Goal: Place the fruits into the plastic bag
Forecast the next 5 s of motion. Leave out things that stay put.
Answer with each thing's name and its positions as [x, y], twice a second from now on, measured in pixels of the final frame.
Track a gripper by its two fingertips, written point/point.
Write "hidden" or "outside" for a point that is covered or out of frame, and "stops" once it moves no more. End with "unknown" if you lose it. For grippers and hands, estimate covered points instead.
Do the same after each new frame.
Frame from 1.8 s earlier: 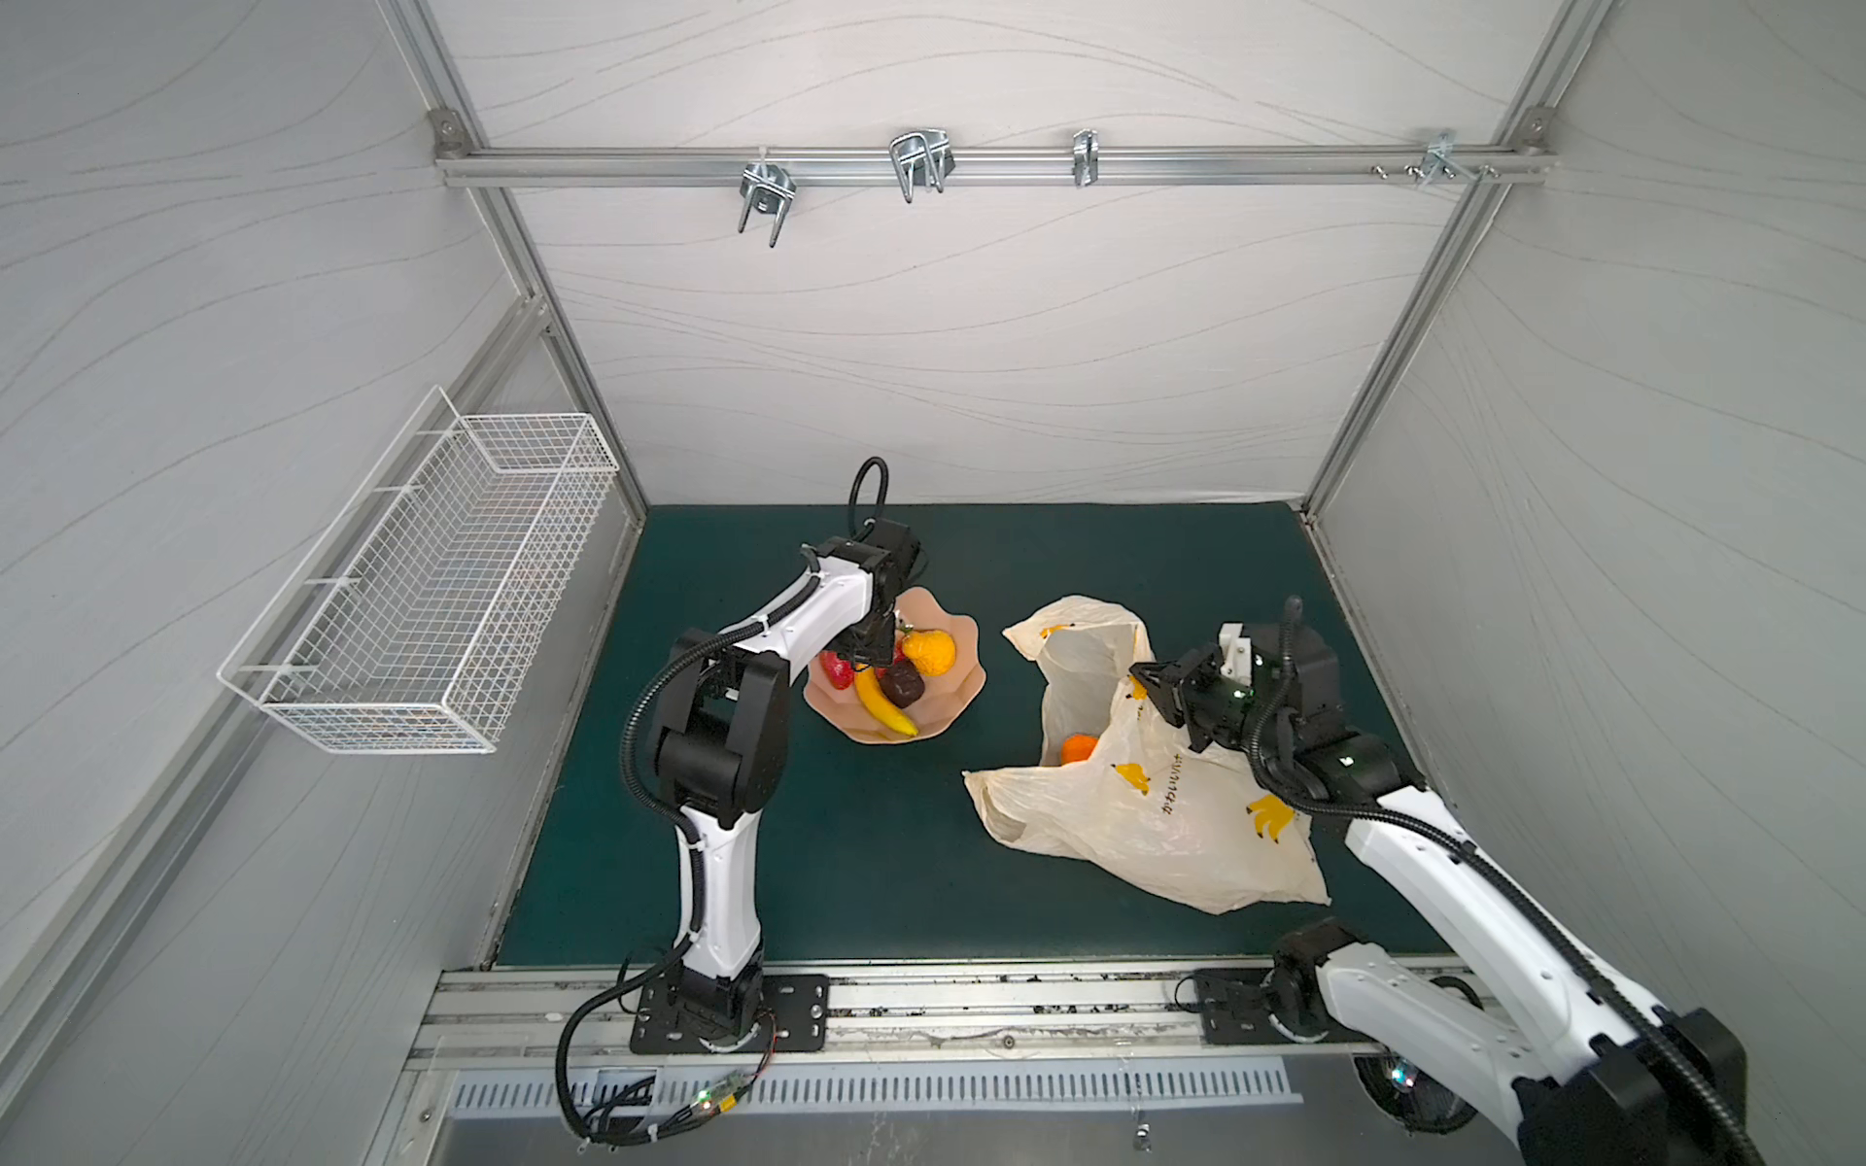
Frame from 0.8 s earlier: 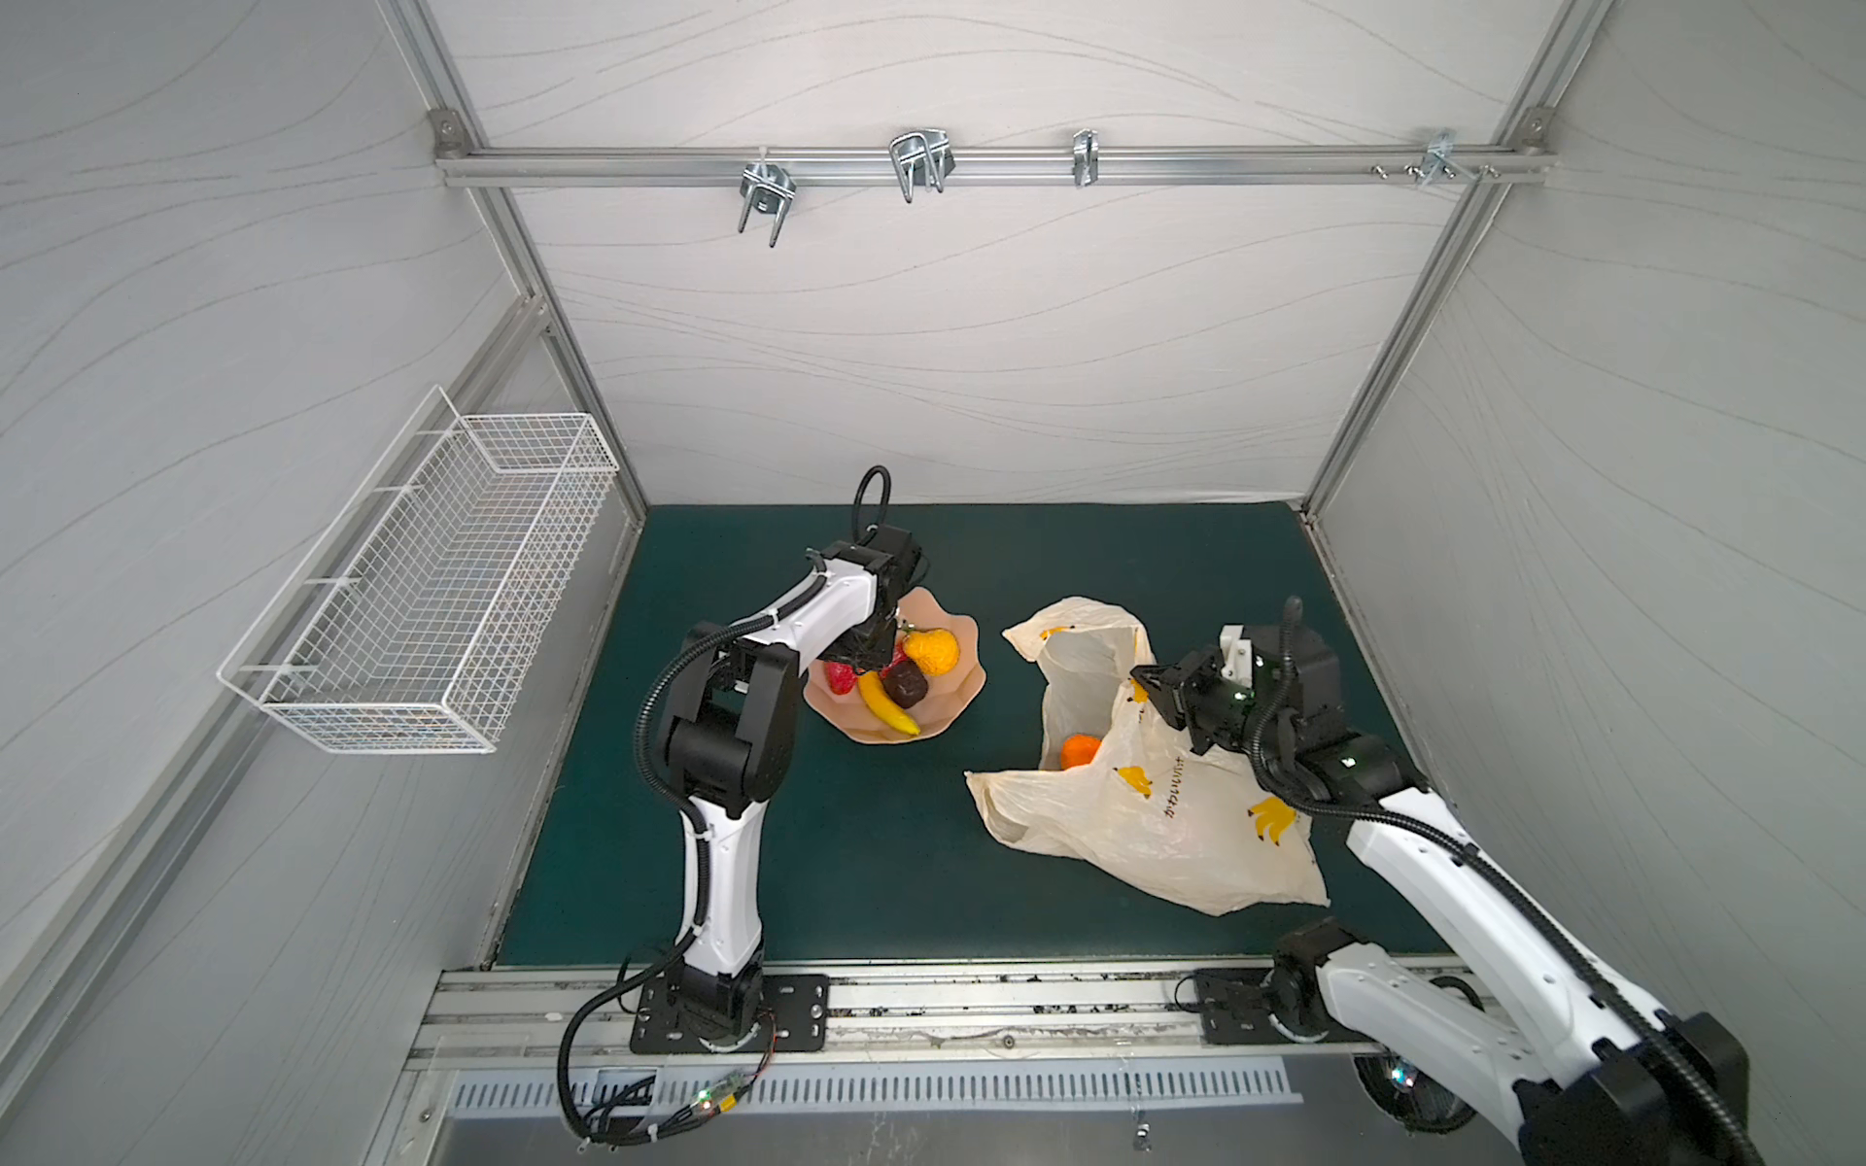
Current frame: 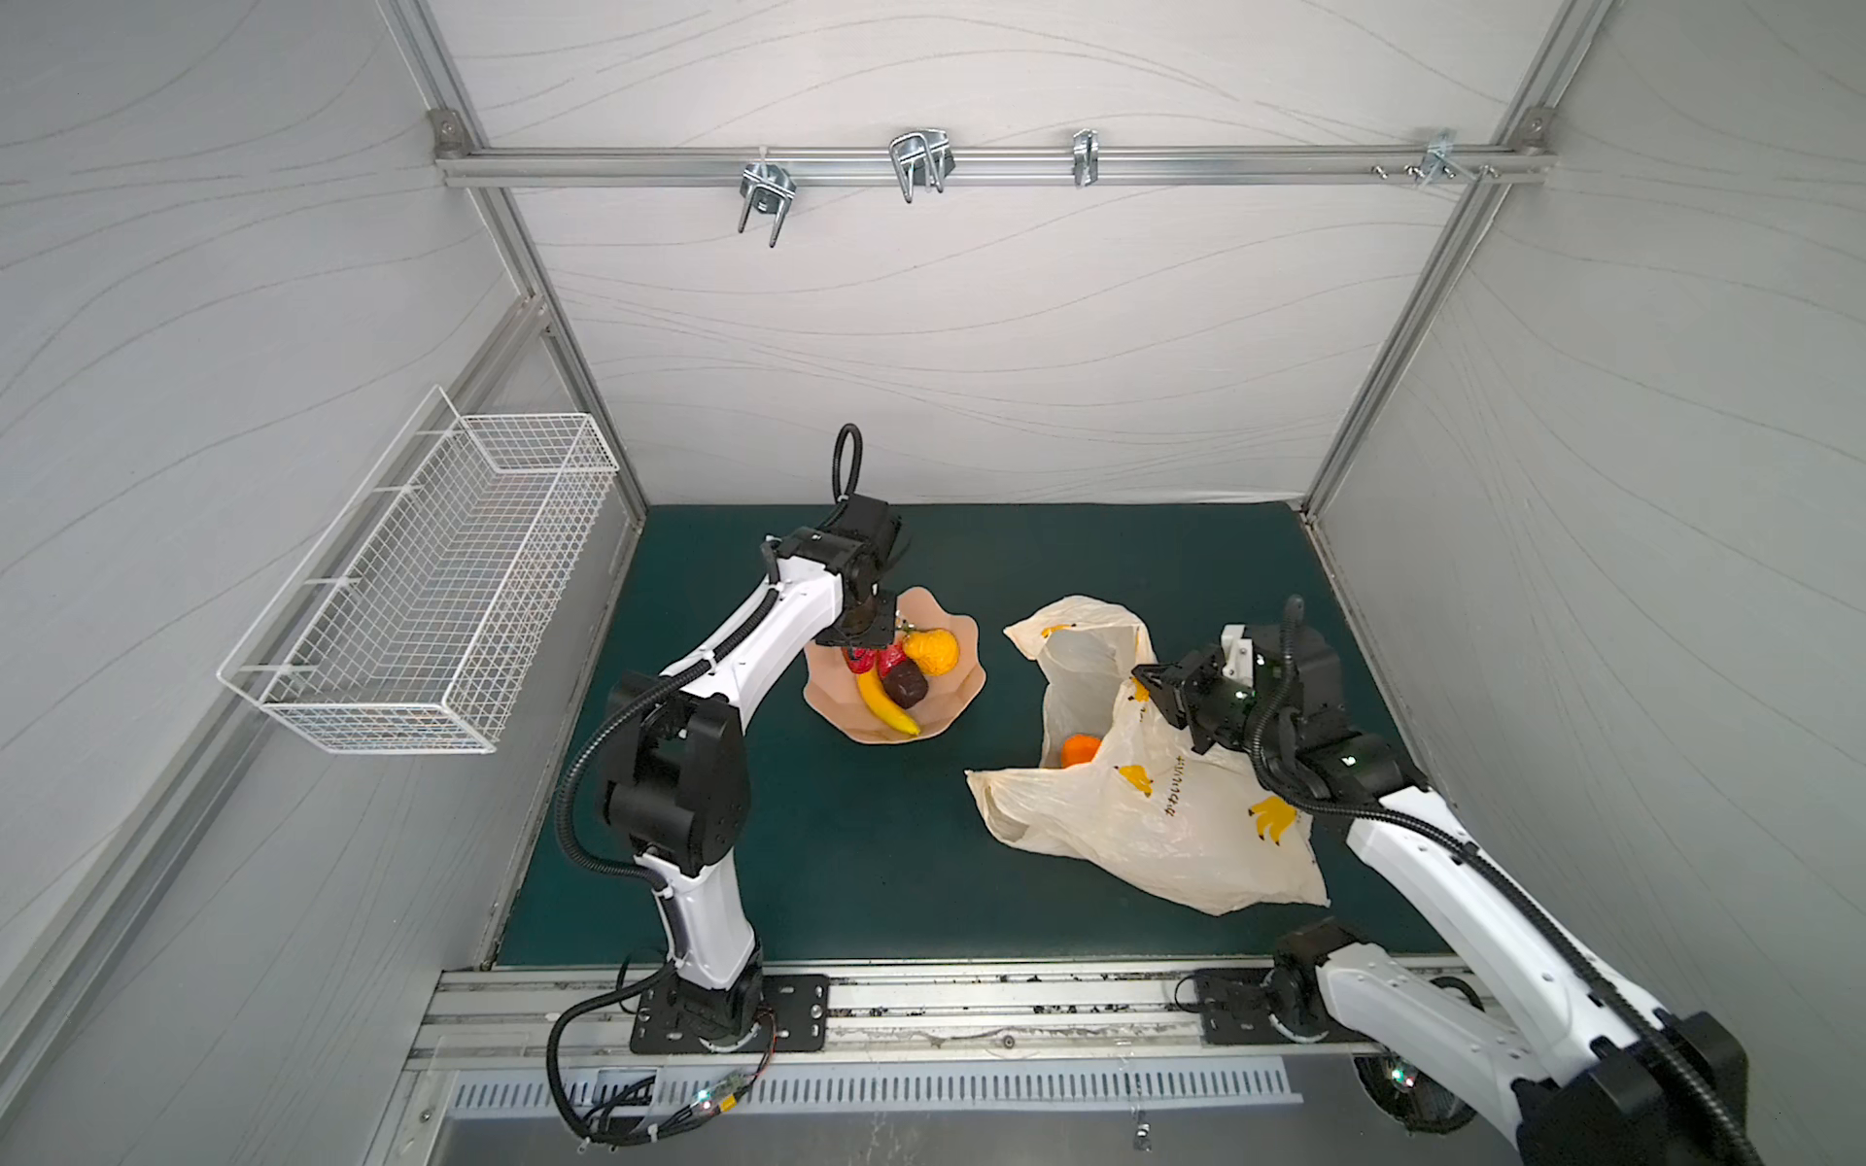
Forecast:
small red fruit: [860, 656] [895, 685] [929, 701] [962, 717] [994, 735] [1032, 749] [1070, 743] hidden hidden hidden hidden
robot's left gripper: [848, 632]/[876, 634] [884, 661]/[911, 659] [923, 703]/[945, 697] [953, 697]/[974, 692] [991, 713]/[1011, 710] [1031, 734]/[1052, 733] [1085, 742]/[1105, 746] [1126, 742]/[1146, 745] [1147, 752]/[1168, 752] [1137, 751]/[1179, 755] [1096, 725]/[1138, 731]

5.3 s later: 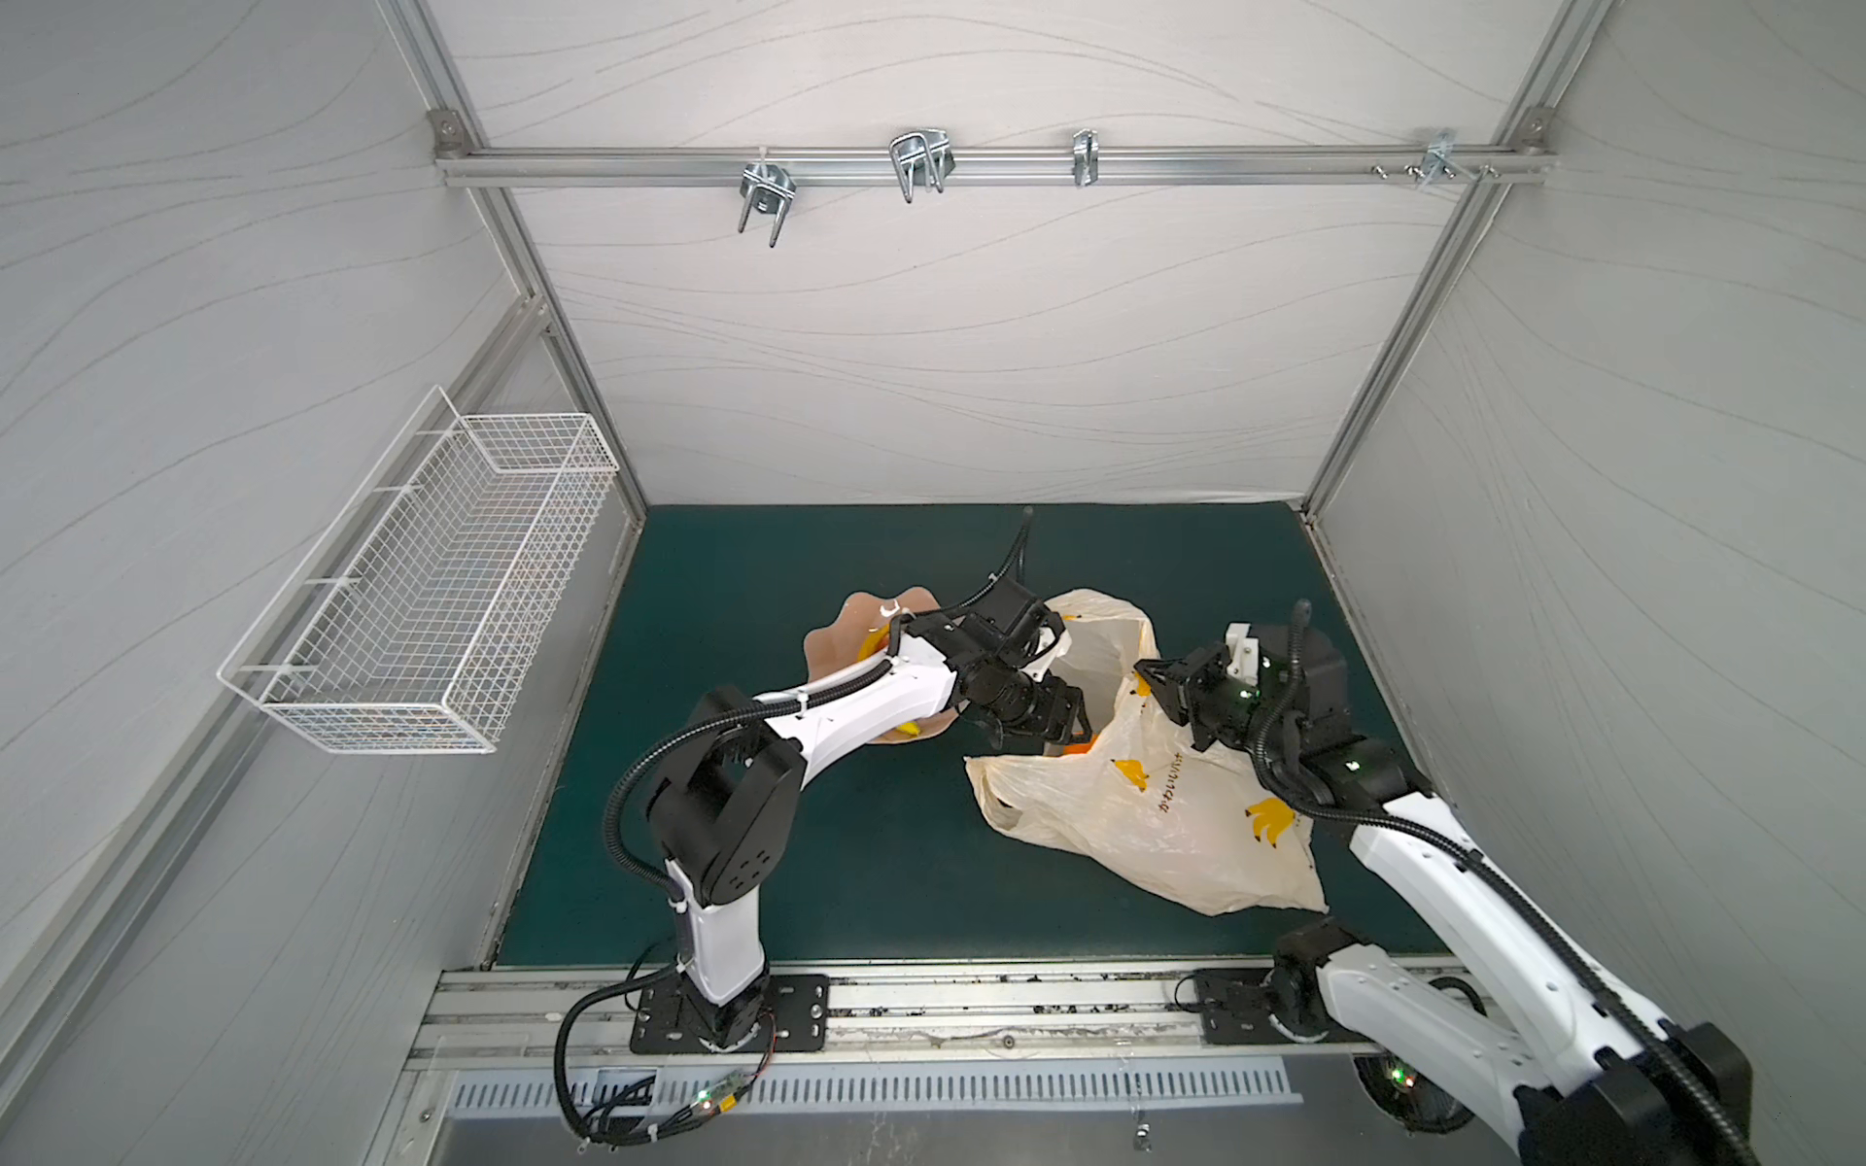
yellow banana: [878, 682] [878, 682] [878, 682] [878, 682] [878, 682] [878, 682] [876, 686] [873, 678] [875, 656] [898, 666] [933, 694]
robot's left gripper: [1052, 726]/[1096, 735] [970, 709]/[1017, 714] [875, 699]/[924, 699] [856, 708]/[901, 708] [855, 700]/[895, 699] [856, 694]/[891, 693] [861, 701]/[887, 699] [861, 690]/[877, 689] [855, 659]/[870, 658] [886, 666]/[899, 664] [924, 715]/[936, 712]

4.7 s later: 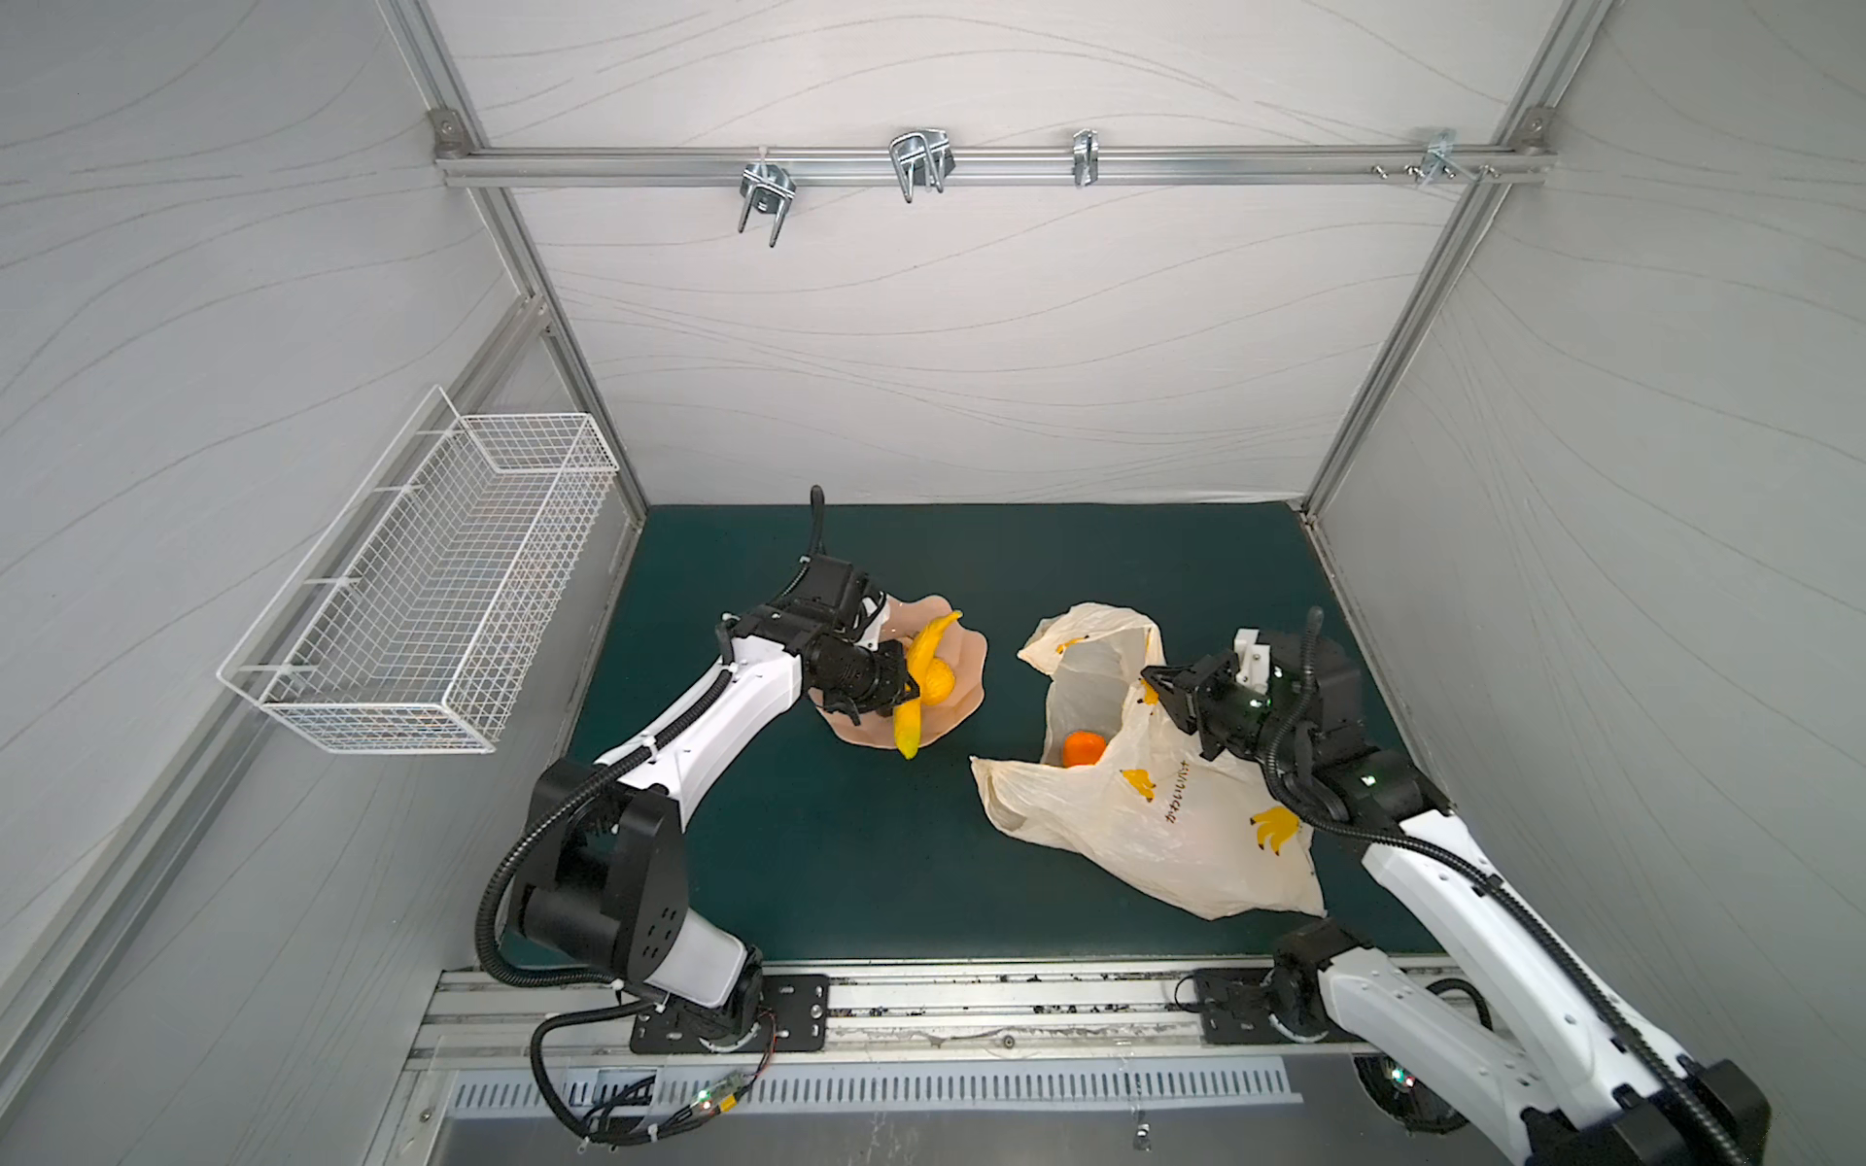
yellow banana: [915, 685] [948, 703] [993, 728] [1061, 725] hidden hidden hidden hidden hidden hidden hidden
robot's left gripper: [905, 691]/[917, 688] [940, 713]/[950, 711] [982, 740]/[992, 739] [1052, 741]/[1063, 742] [1111, 739]/[1122, 740] [1118, 745]/[1154, 747] [1072, 713]/[1109, 710] [1009, 692]/[1048, 688] [913, 688]/[960, 683] [868, 692]/[928, 697] [861, 698]/[921, 704]

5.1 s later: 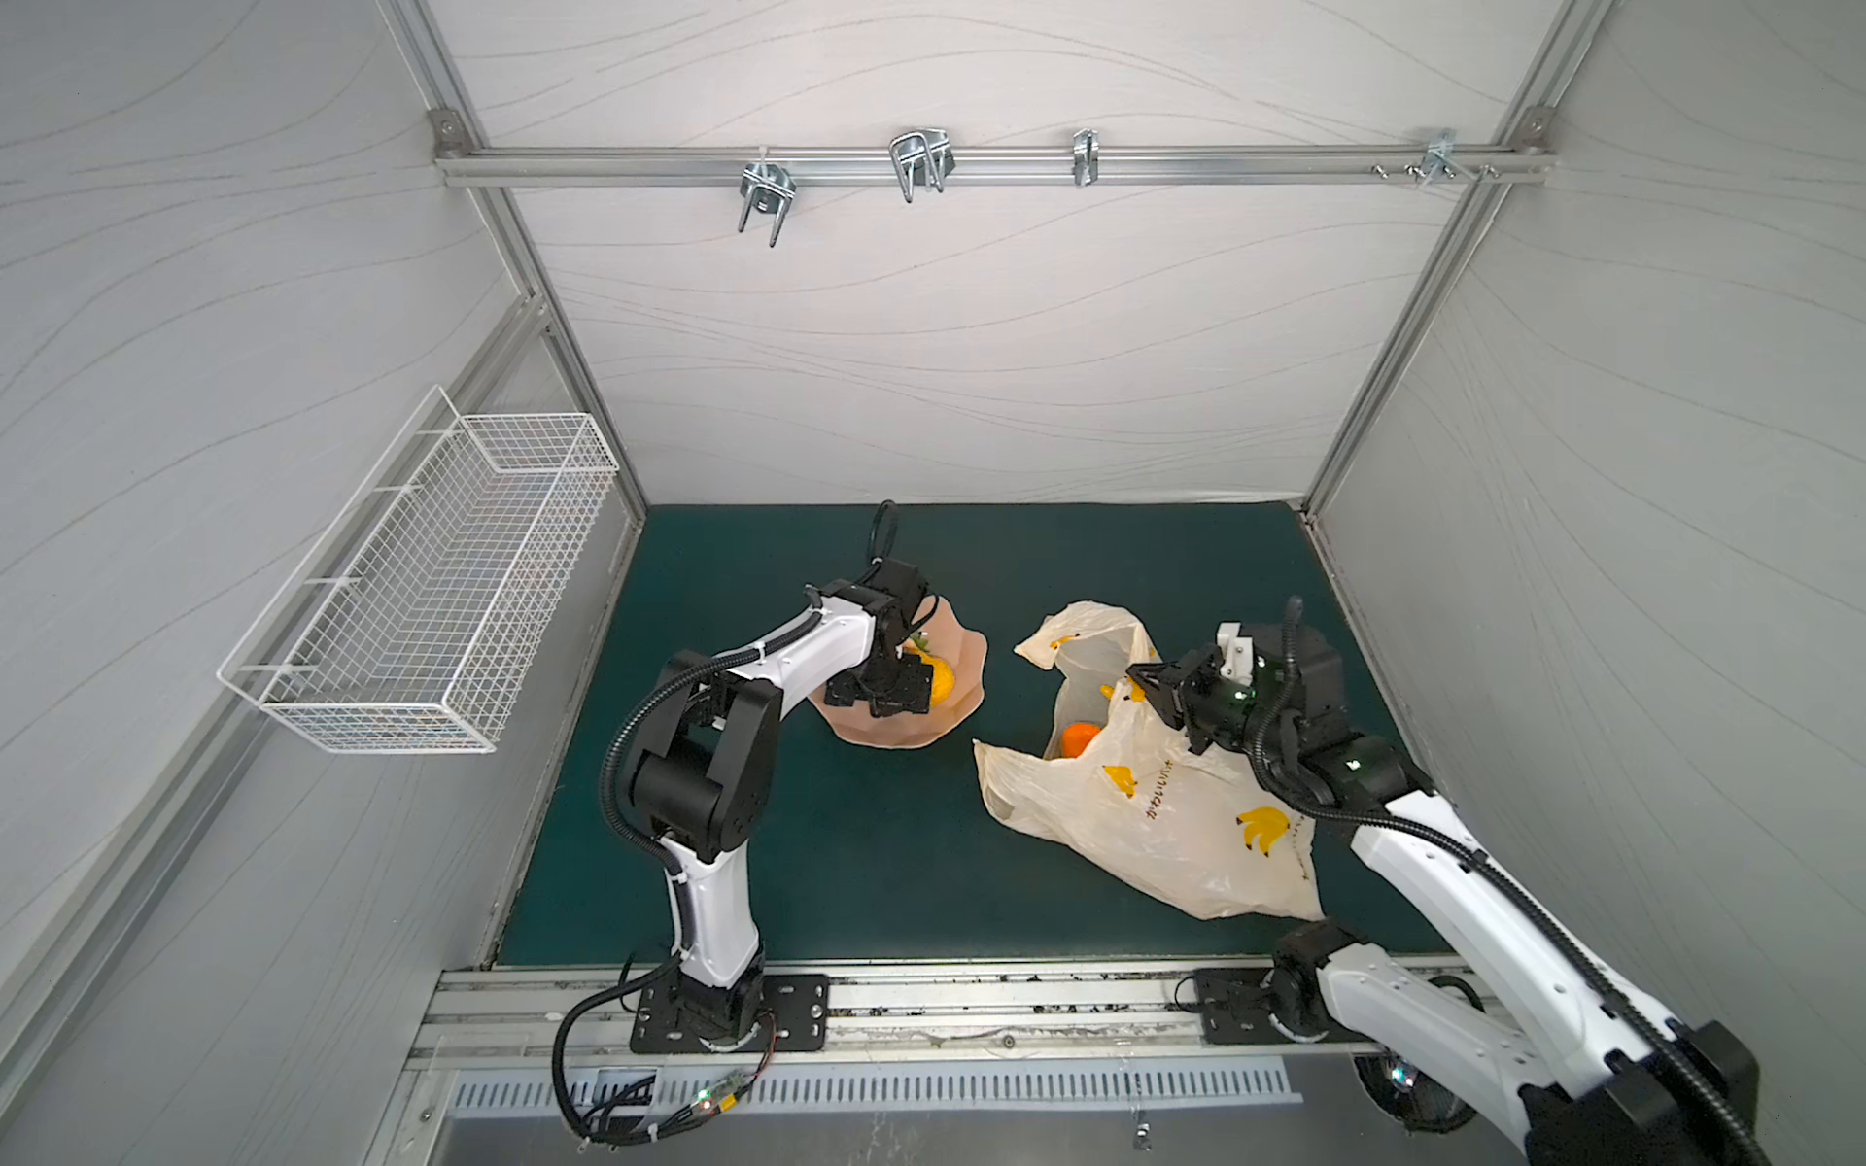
dark purple fruit: [892, 691] [892, 691] [890, 684] [882, 666] [899, 657] [932, 678] [953, 690] [984, 709] [1022, 733] [1061, 754] [1076, 749]
robot's left gripper: [861, 698]/[920, 704] [868, 690]/[918, 694] [877, 689]/[911, 691] [869, 662]/[902, 663] [886, 651]/[918, 650] [932, 687]/[959, 683] [952, 692]/[975, 687] [975, 700]/[997, 697] [1020, 733]/[1043, 736] [1063, 752]/[1087, 761] [1104, 762]/[1129, 772]

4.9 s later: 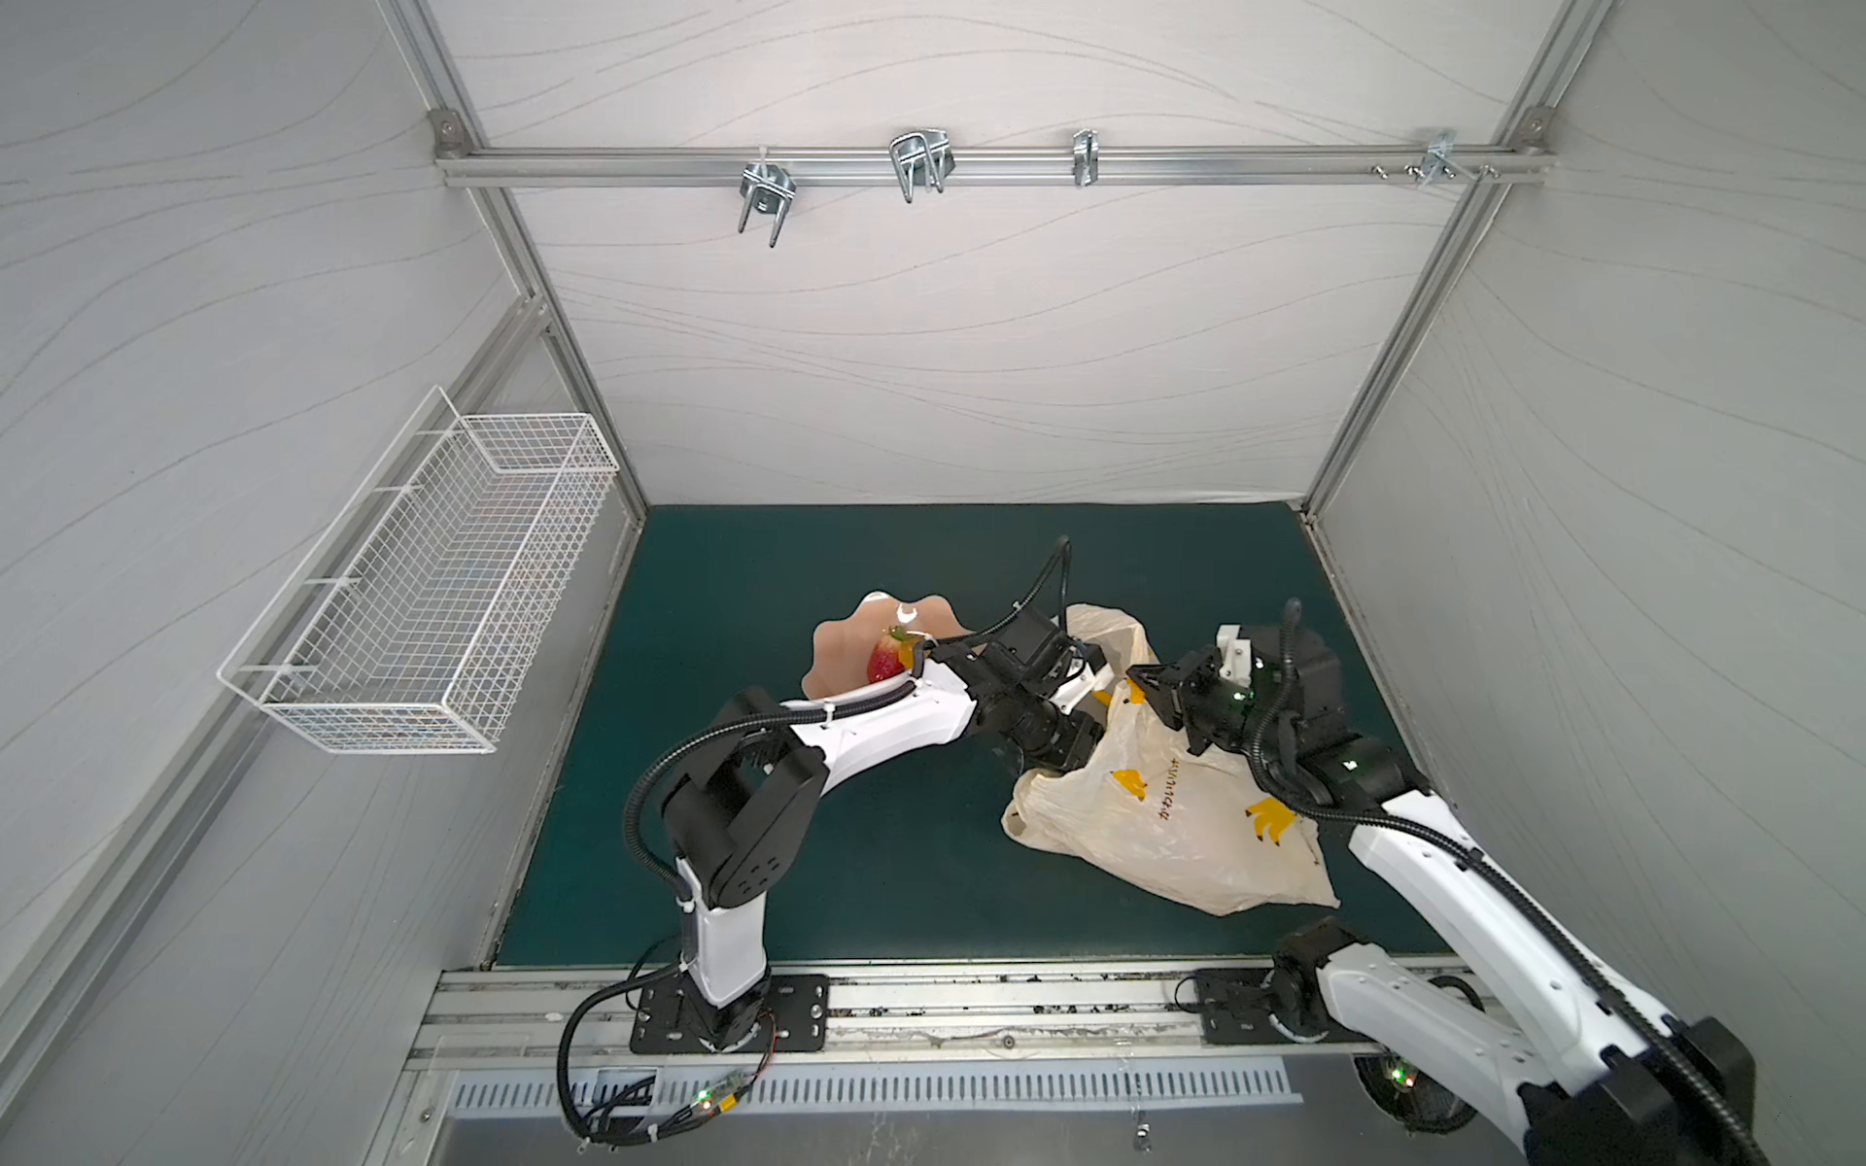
robot's left gripper: [1099, 762]/[1123, 772] [1118, 760]/[1151, 774] [1110, 751]/[1154, 767] [1069, 718]/[1116, 731] [1013, 706]/[1062, 716] [916, 683]/[970, 686] [874, 680]/[939, 683] [895, 675]/[957, 667] [907, 677]/[962, 663] [908, 680]/[957, 665] [910, 677]/[948, 666]

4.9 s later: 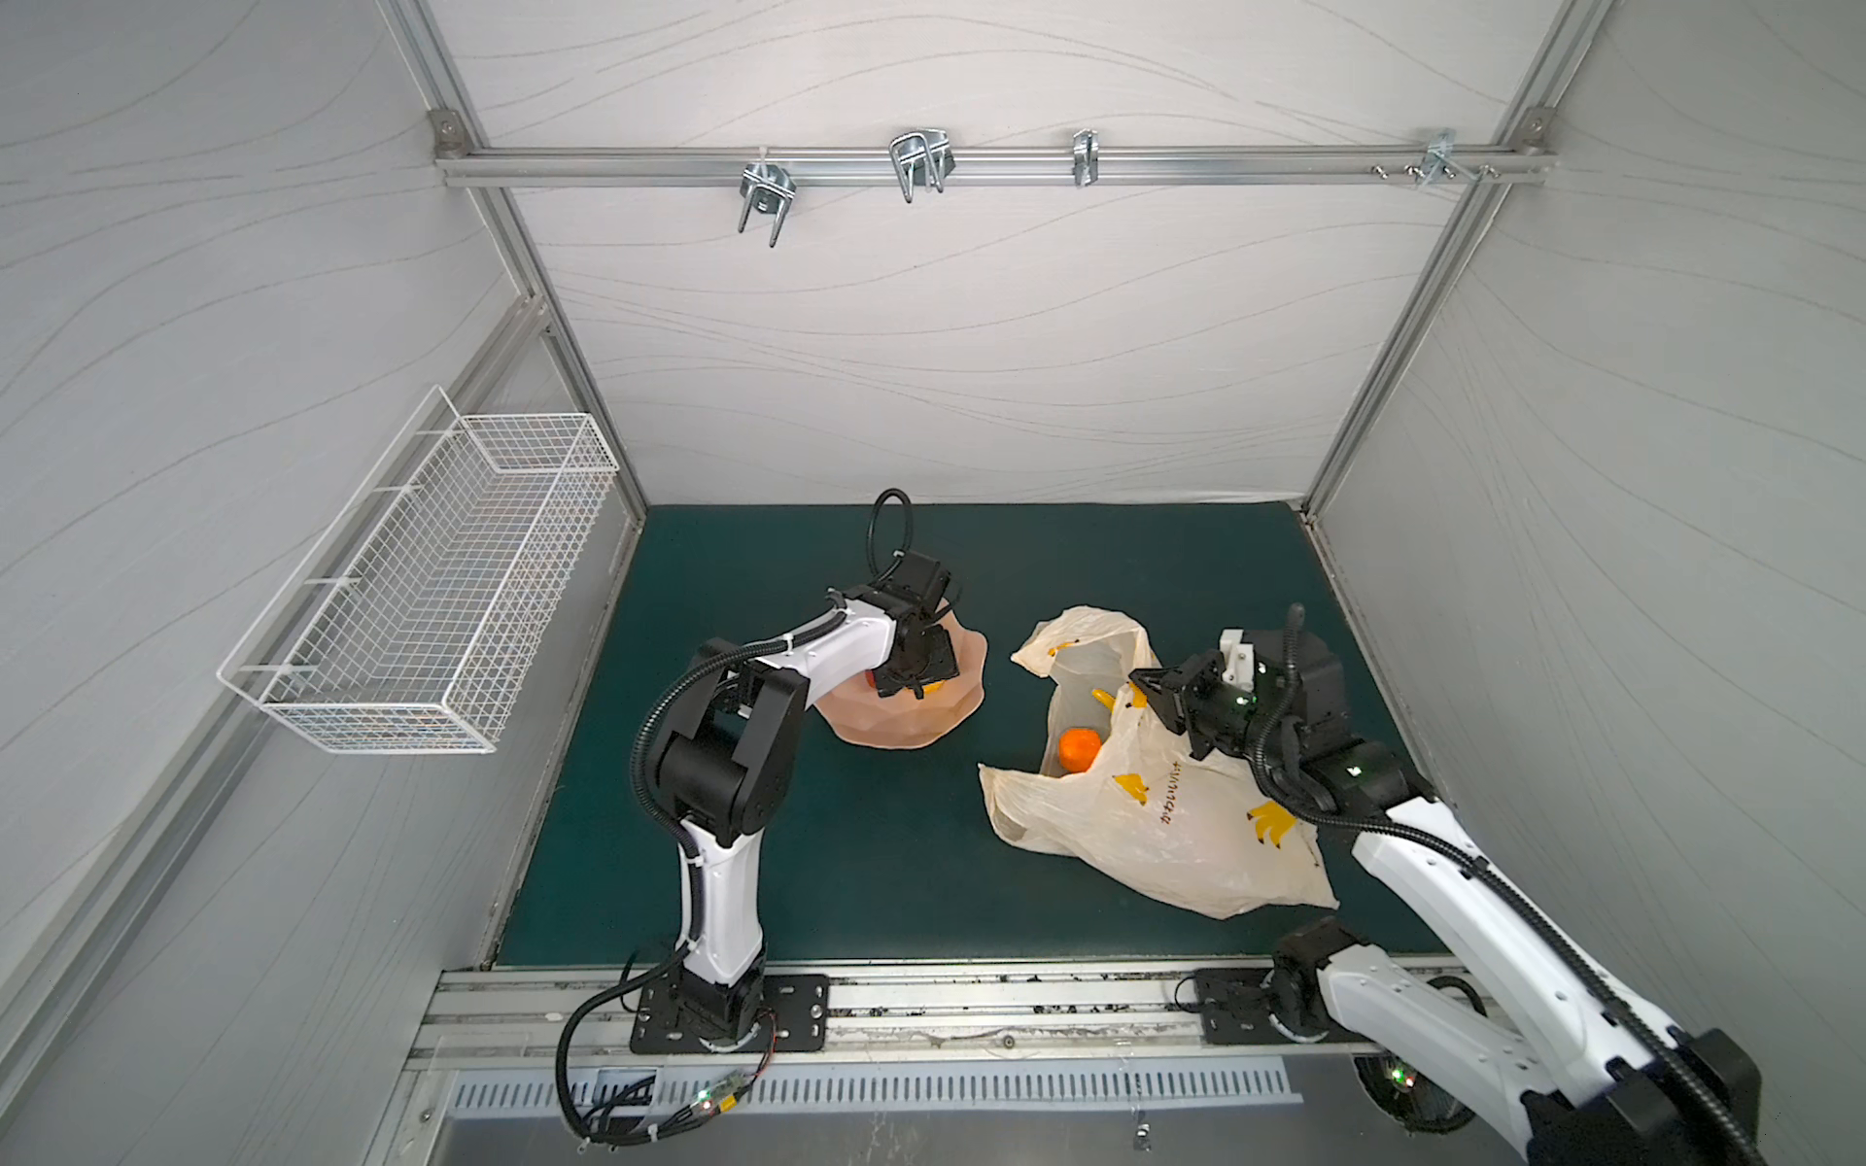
yellow pear: [924, 668] [918, 659] [932, 659] [959, 682] [983, 710] [1015, 740] [1050, 761] hidden hidden hidden hidden
robot's left gripper: [909, 677]/[949, 666] [908, 670]/[945, 661] [915, 657]/[950, 650] [952, 687]/[982, 681] [973, 710]/[998, 704] [1008, 744]/[1034, 746] [1041, 766]/[1068, 778] [1084, 762]/[1111, 776] [1130, 752]/[1157, 765] [1150, 763]/[1188, 776] [1137, 755]/[1188, 769]

